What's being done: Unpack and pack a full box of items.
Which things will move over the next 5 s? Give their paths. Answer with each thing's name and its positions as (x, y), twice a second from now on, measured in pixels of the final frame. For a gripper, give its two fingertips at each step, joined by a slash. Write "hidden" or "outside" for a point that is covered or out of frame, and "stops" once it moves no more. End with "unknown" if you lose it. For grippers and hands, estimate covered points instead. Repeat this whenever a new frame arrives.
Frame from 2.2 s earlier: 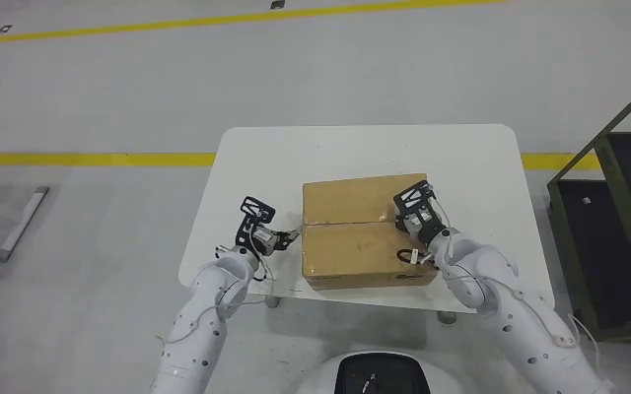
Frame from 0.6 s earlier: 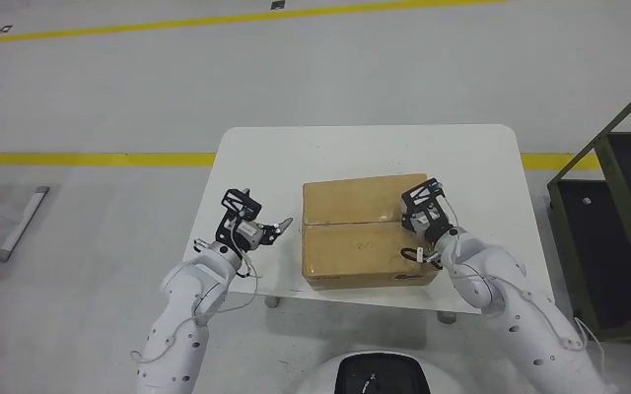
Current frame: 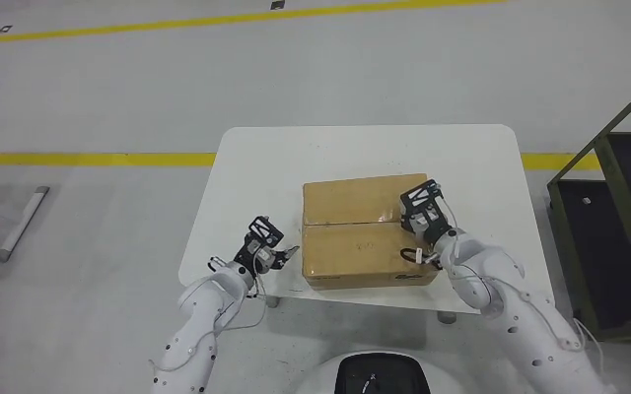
clear tape strip: (298, 230) (297, 231) (295, 217) (303, 216) (304, 213) (303, 214) (301, 218) (295, 221) stops
robot's left gripper: (262, 217)/(299, 250) (272, 211)/(315, 238) (269, 208)/(311, 226) (283, 202)/(323, 224) (301, 201)/(338, 233) (298, 202)/(336, 235) (286, 205)/(329, 239) (266, 220)/(310, 248) (251, 219)/(296, 237) (262, 225)/(296, 237) (282, 230)/(284, 231)
robot's right gripper: (400, 201)/(401, 200) (396, 203)/(396, 203) (396, 202)/(396, 202) (404, 188)/(404, 188) (409, 184)/(409, 184) (406, 192)/(407, 192) (410, 192)/(411, 192) (407, 194)/(407, 194) stops

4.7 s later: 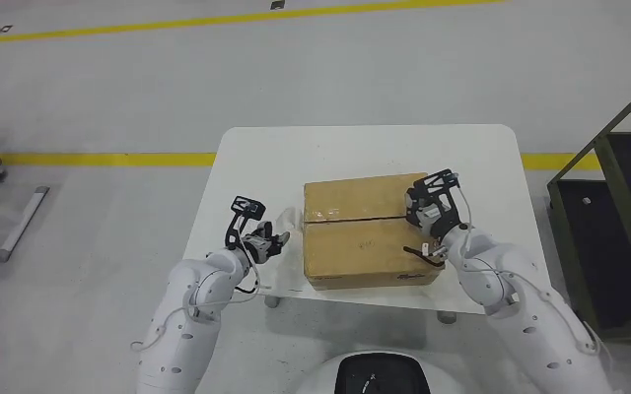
robot's left gripper: (268, 228)/(292, 236) (285, 230)/(286, 230) (259, 215)/(297, 245) (272, 209)/(315, 241) (266, 207)/(312, 227) (273, 200)/(317, 218) (274, 192)/(319, 213) (259, 188)/(307, 208) (229, 190)/(283, 210) (196, 208)/(253, 225) (186, 211)/(245, 226)
robot's right gripper: (405, 195)/(406, 194) (405, 194)/(405, 194) (404, 194)/(405, 194) (401, 196)/(401, 196) (397, 201)/(397, 200) (404, 192)/(404, 191) (405, 192)/(405, 192) (393, 187)/(413, 183) (385, 190)/(432, 177) (344, 198)/(389, 183) (313, 200)/(358, 181)

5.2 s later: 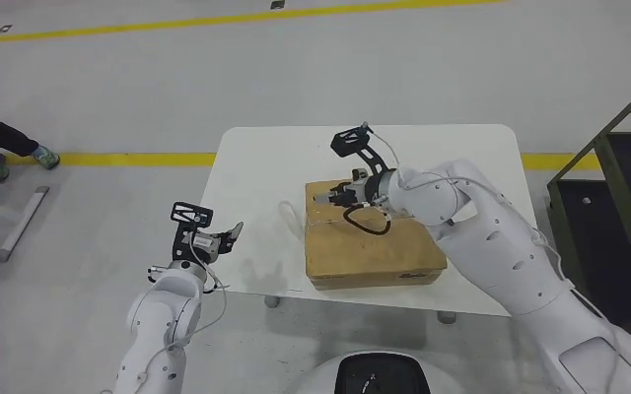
brown cardboard box: (373, 230) (373, 230) (373, 230) (370, 231) (362, 231) (355, 231) (344, 231) stops
clear tape strip: (292, 219) (292, 220) (293, 221) (289, 221) (281, 219) (272, 217) (261, 214) (264, 214) (267, 215) (267, 219) (266, 220)
robot's left gripper: (186, 211)/(245, 226) (175, 213)/(236, 225) (163, 217)/(225, 225) (163, 217)/(225, 225) (163, 217)/(225, 225) (163, 217)/(225, 225) (183, 219)/(240, 236) (203, 214)/(255, 238) (202, 207)/(254, 231) (212, 206)/(262, 231) (210, 198)/(264, 217)
robot's right gripper: (313, 200)/(358, 181) (292, 206)/(330, 172) (276, 233)/(300, 186) (282, 240)/(292, 202) (284, 240)/(289, 219) (265, 212)/(265, 212) (260, 206)/(260, 206) (258, 208)/(262, 203) (261, 206)/(268, 198) (256, 189)/(267, 179) (298, 175)/(304, 171)

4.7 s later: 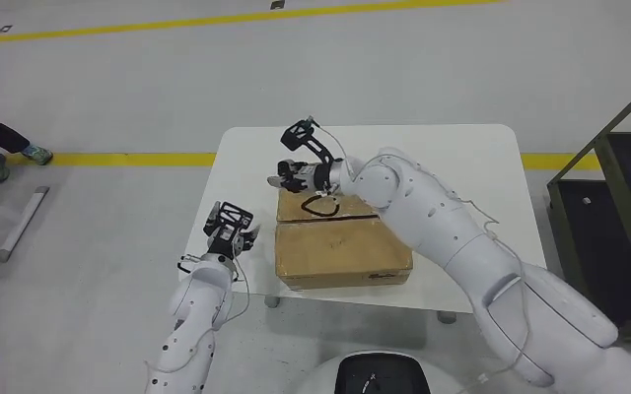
clear tape strip: (266, 222) (266, 220) (270, 206) (271, 211) (271, 216) (272, 221) (274, 219) (275, 218) (279, 215) (287, 218) (296, 220)
robot's left gripper: (211, 204)/(262, 227) (213, 196)/(267, 215) (218, 183)/(275, 203) (248, 171)/(305, 198) (233, 162)/(297, 189) (192, 200)/(248, 222) (219, 195)/(267, 226) (223, 196)/(273, 227) (232, 193)/(283, 224) (252, 189)/(300, 223) (271, 191)/(319, 228)
robot's right gripper: (268, 182)/(281, 172) (319, 172)/(320, 172) (331, 176)/(332, 176) (373, 183)/(373, 183) (383, 183)/(383, 183) (371, 183)/(372, 183) (370, 183)/(371, 183) (369, 182)/(369, 182) (369, 185)/(369, 185) (372, 184)/(372, 184) (375, 181)/(375, 181)

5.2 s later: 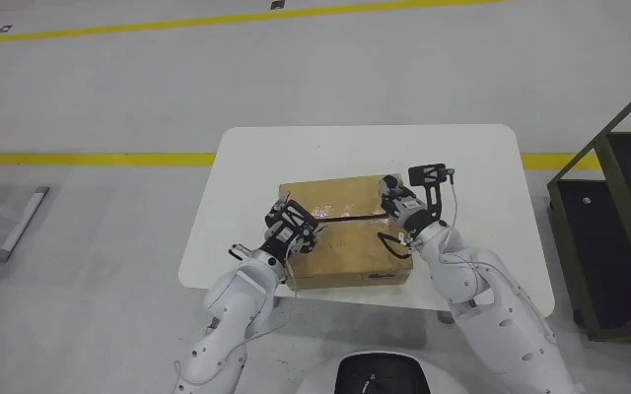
clear tape strip: (301, 222) (295, 220) (285, 216) (276, 213) (277, 213) (277, 213) (287, 213) (293, 214) (304, 217) (320, 222) (335, 223)
robot's left gripper: (281, 190)/(328, 230) (259, 183)/(314, 219) (211, 189)/(270, 221) (221, 196)/(277, 227) (221, 191)/(277, 221) (221, 182)/(278, 211) (242, 172)/(298, 203) (251, 174)/(300, 211) (264, 170)/(317, 204) (297, 172)/(345, 211) (339, 181)/(384, 226)
robot's right gripper: (379, 182)/(380, 181) (382, 180)/(383, 180) (375, 178)/(376, 178) (374, 176)/(374, 176) (375, 175)/(376, 175) (375, 174)/(376, 174) (380, 176)/(380, 176) (384, 179)/(385, 179) (388, 180)/(389, 180) (418, 192)/(418, 192) (441, 206)/(441, 206)

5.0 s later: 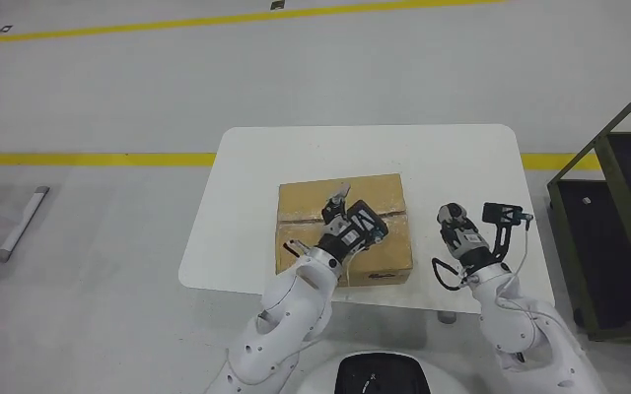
robot's left gripper: (339, 181)/(384, 226) (332, 179)/(381, 225) (215, 186)/(277, 214) (174, 210)/(235, 237) stops
robot's right gripper: (441, 206)/(441, 206) (442, 209)/(442, 209) (403, 194)/(403, 194) (383, 196)/(383, 196) (292, 194)/(292, 194) (278, 210)/(278, 210) (295, 215)/(295, 214) (328, 217)/(328, 217) (373, 206)/(373, 205) (316, 201)/(317, 200) (331, 210)/(332, 210)

